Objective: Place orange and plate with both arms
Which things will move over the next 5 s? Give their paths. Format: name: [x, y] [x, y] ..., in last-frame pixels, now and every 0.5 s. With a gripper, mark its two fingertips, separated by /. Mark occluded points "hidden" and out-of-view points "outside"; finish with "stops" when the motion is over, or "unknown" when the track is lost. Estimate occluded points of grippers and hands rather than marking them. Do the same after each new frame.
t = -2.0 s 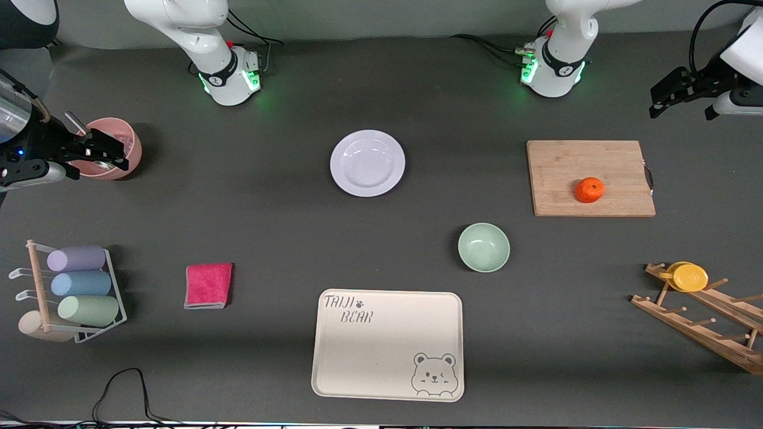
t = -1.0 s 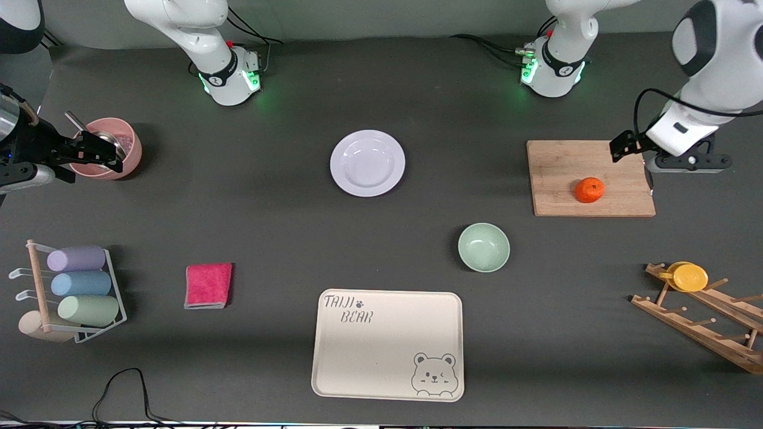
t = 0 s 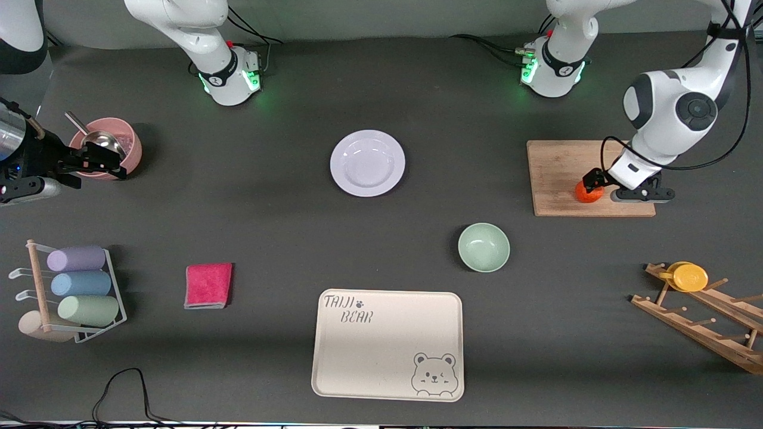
orange: [589, 189] [589, 189] [589, 189] [577, 183] [466, 144] [409, 127] [405, 121] [403, 119] [383, 129] [371, 156] [370, 170]
robot's left gripper: [589, 190]/[623, 190] [580, 191]/[611, 191] [582, 191]/[604, 191] [572, 182]/[597, 183] [455, 141]/[482, 140] [398, 126]/[422, 125] [392, 118]/[417, 117] [392, 116]/[418, 116] [369, 127]/[394, 125] [353, 159]/[374, 155] [352, 171]/[381, 164]
robot's right gripper: [82, 184]/[124, 175] [92, 183]/[131, 175] [115, 180]/[146, 174] [151, 184]/[177, 179] [189, 188]/[210, 184] [226, 196]/[239, 189] [250, 206]/[256, 200] [269, 205]/[271, 200] [269, 191]/[268, 188] [271, 187]/[270, 182] [279, 185]/[281, 179]

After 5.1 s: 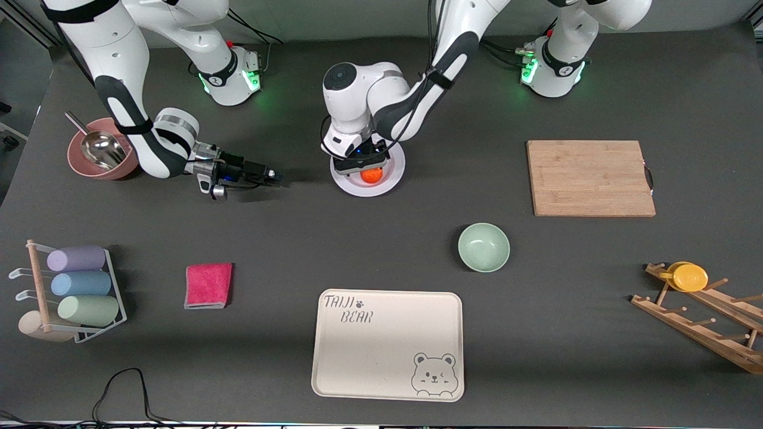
orange: [371, 172] [371, 172] [371, 172] [371, 172] [371, 172] [371, 171] [373, 169] [376, 166] [378, 176] [372, 213] [371, 279]
pale lavender plate: [367, 162] [367, 162] [367, 162] [367, 162] [367, 162] [367, 162] [369, 162] [370, 162] [373, 172] [366, 209] [365, 270]
robot's left gripper: [349, 172]/[379, 166] [394, 188]/[432, 181] [564, 183]/[615, 182] [615, 133]/[669, 136] [623, 135]/[674, 140] [632, 133]/[683, 142] [643, 132]/[694, 143] stops
robot's right gripper: [281, 183]/[283, 178] [290, 178]/[294, 172] [310, 172]/[315, 164] [323, 170]/[327, 157] [327, 173]/[332, 157] [337, 175]/[342, 160] [344, 172]/[345, 169] [345, 172]/[345, 171] [346, 180]/[346, 180] [340, 218]/[340, 218] [330, 286]/[330, 286]

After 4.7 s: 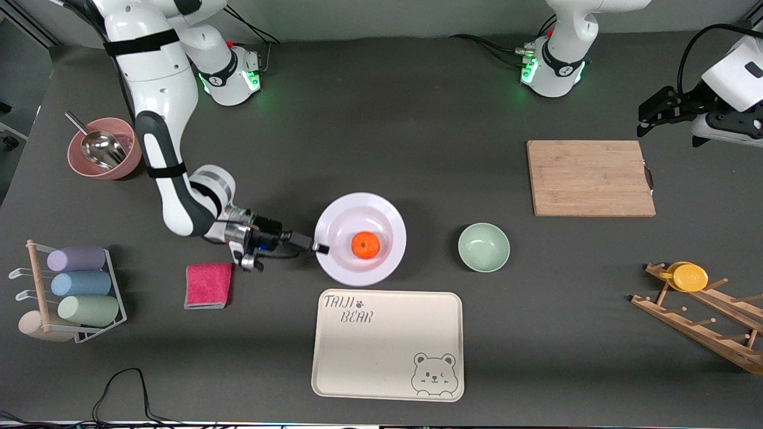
orange: [366, 245] [375, 308] [383, 341] [385, 343] stops
pale lavender plate: [360, 238] [370, 298] [379, 332] stops
robot's left gripper: [641, 133]/[692, 142] [641, 133]/[692, 142] [641, 133]/[692, 142] [642, 133]/[693, 142] [639, 130]/[689, 139] [659, 132]/[709, 138] stops
robot's right gripper: [330, 251]/[330, 250] [337, 310]/[337, 310] [346, 340]/[346, 340] [352, 341]/[352, 341] [349, 342]/[352, 342] [328, 350]/[333, 351] [288, 345]/[305, 343] [225, 303]/[253, 295] [155, 259]/[192, 251] [123, 237]/[162, 228] [112, 235]/[153, 225]

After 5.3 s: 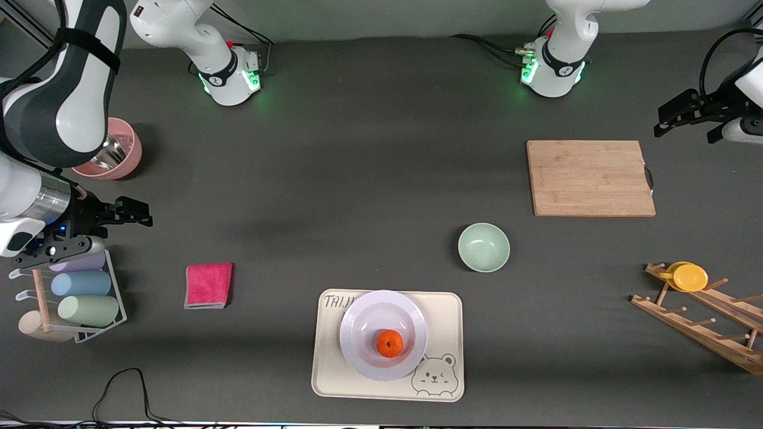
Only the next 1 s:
robot's right gripper: [108, 233]/[150, 222] [85, 223]/[126, 209] [92, 194]/[132, 181]

